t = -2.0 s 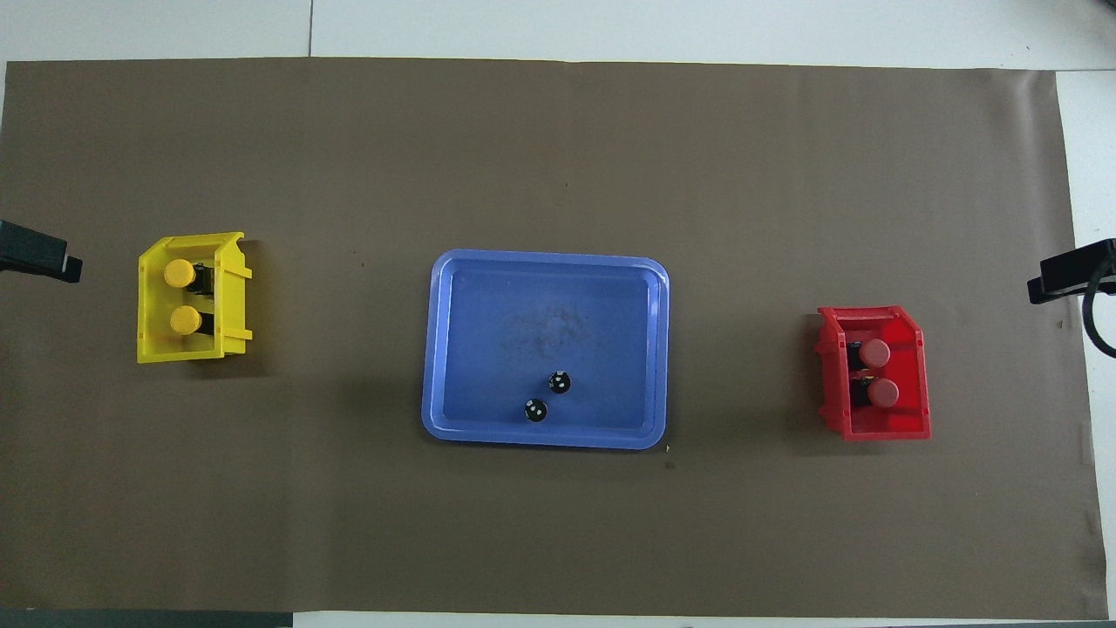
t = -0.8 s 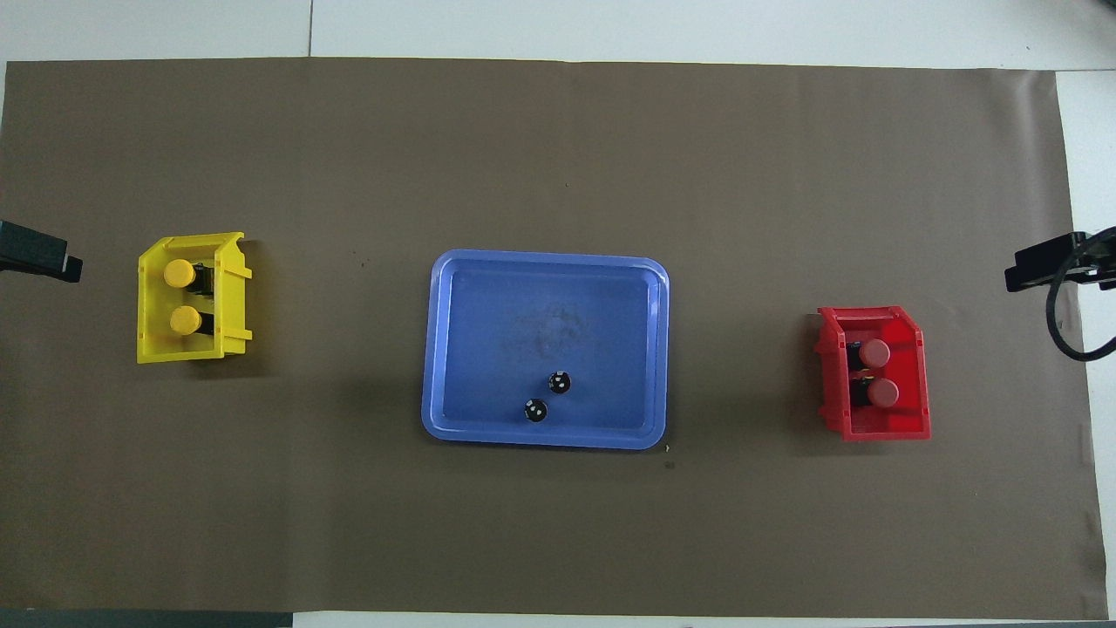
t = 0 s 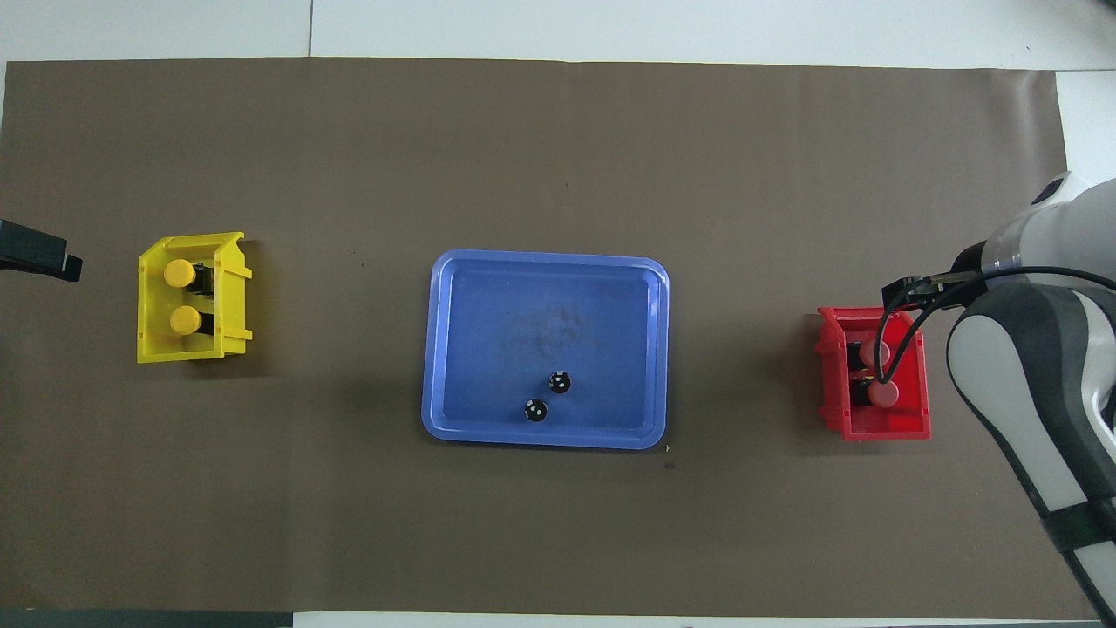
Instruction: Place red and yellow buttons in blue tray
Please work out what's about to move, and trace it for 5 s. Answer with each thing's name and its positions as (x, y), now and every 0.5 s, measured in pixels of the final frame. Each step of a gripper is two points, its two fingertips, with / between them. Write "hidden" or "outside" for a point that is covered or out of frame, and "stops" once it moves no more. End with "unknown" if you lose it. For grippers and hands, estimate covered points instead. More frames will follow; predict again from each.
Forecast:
red push button: (870, 352) (870, 352) (870, 352) (870, 352) (872, 352) (885, 344) (891, 298) hidden hidden hidden hidden
robot's left gripper: (68, 268)/outside (73, 268)/outside (69, 278)/outside (68, 278)/outside (68, 278)/outside (67, 278)/outside (66, 278)/outside (61, 273)/outside (104, 284)/(28, 288) (152, 261)/(97, 264) (189, 255)/(137, 258)
robot's right gripper: (944, 298)/(891, 302) (913, 323)/(866, 326) (896, 333)/(852, 337) (894, 338)/(851, 343) (887, 345)/(853, 349) (906, 342)/(878, 346) (898, 275)/(866, 280) (665, 261)/(633, 260) (581, 281)/(553, 279) (590, 302)/(562, 301) (594, 310)/(559, 308)

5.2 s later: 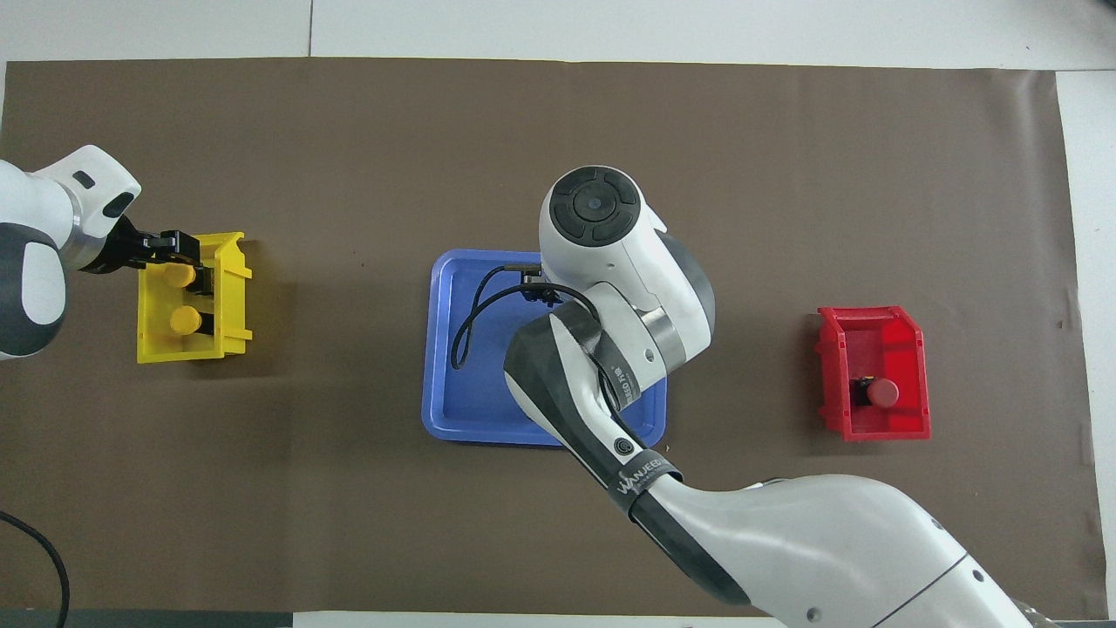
red push button: (877, 392) (877, 392) (877, 392) (877, 392) (877, 392) (877, 392) (877, 392) (877, 392) (877, 392) (897, 384) (842, 321)
yellow push button: (187, 276) (187, 276) (172, 267) (193, 247) (349, 243) (491, 291) (513, 307) stops
robot's left gripper: (191, 257)/(140, 260) (197, 265)/(149, 268) (189, 267)/(161, 269) (121, 220)/(87, 222) (392, 230)/(362, 236) (499, 278)/(470, 283) (519, 292)/(492, 297) (526, 285)/(468, 295) (375, 240)/(300, 254) (119, 245)/(33, 245) (81, 240)/outside
robot's right gripper: (606, 300)/(555, 297) (822, 262)/(759, 263) (933, 357)/(879, 364) (912, 370)/(864, 379) (905, 368)/(859, 377) (902, 372)/(860, 380) (905, 378)/(864, 386) (902, 384)/(863, 391) (898, 386)/(865, 392) (915, 379)/(885, 385) (933, 300)/(899, 309)

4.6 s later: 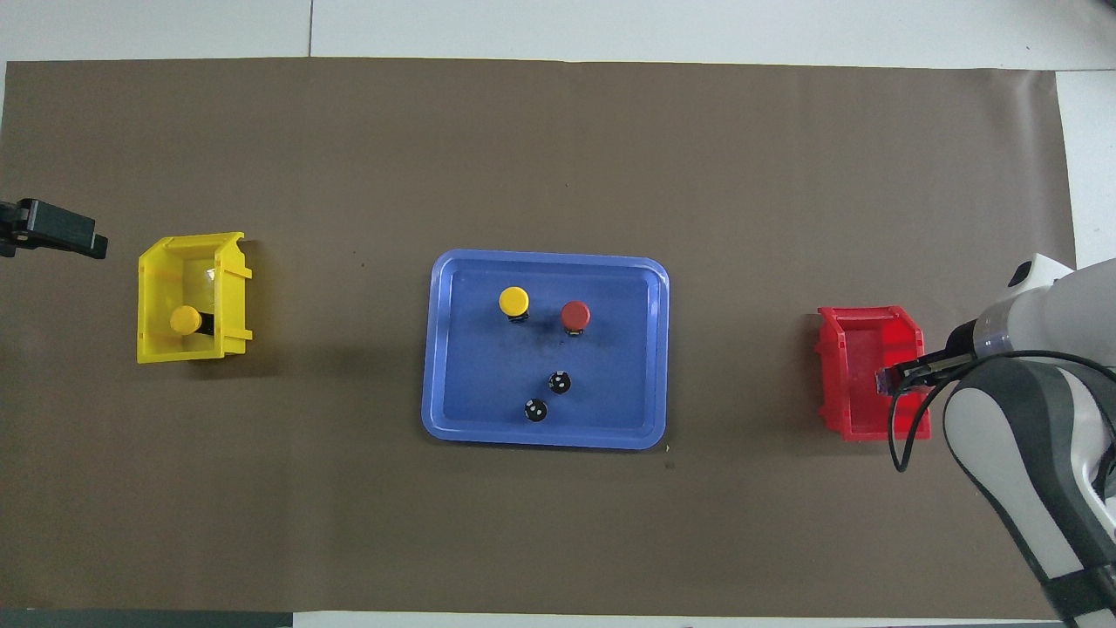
red push button: (902, 382) (832, 312) hidden hidden hidden hidden (623, 316) stops
yellow push button: (192, 321) (192, 321) (192, 321) (192, 321) (192, 321) (192, 321) (186, 316) (199, 273) (358, 273) (466, 295) (467, 302)
robot's left gripper: (96, 246)/(10, 245) (92, 244)/(10, 244) (171, 279)/(112, 279) (191, 307)/(145, 307) (201, 319)/(157, 319) (200, 319)/(160, 319) (194, 317)/(166, 317) (147, 252)/(112, 255) (417, 269)/(385, 275) (479, 288)/(451, 293) (474, 296)/(446, 302)
robot's right gripper: (926, 373)/(896, 380) (910, 289)/(877, 298) (675, 269)/(642, 270) (639, 273)/(609, 274) (637, 299)/(608, 300) (640, 308)/(612, 309) (664, 296)/(614, 297) (798, 241)/(720, 232) (1054, 226)/(955, 218) outside/(1066, 283) outside/(1060, 299)

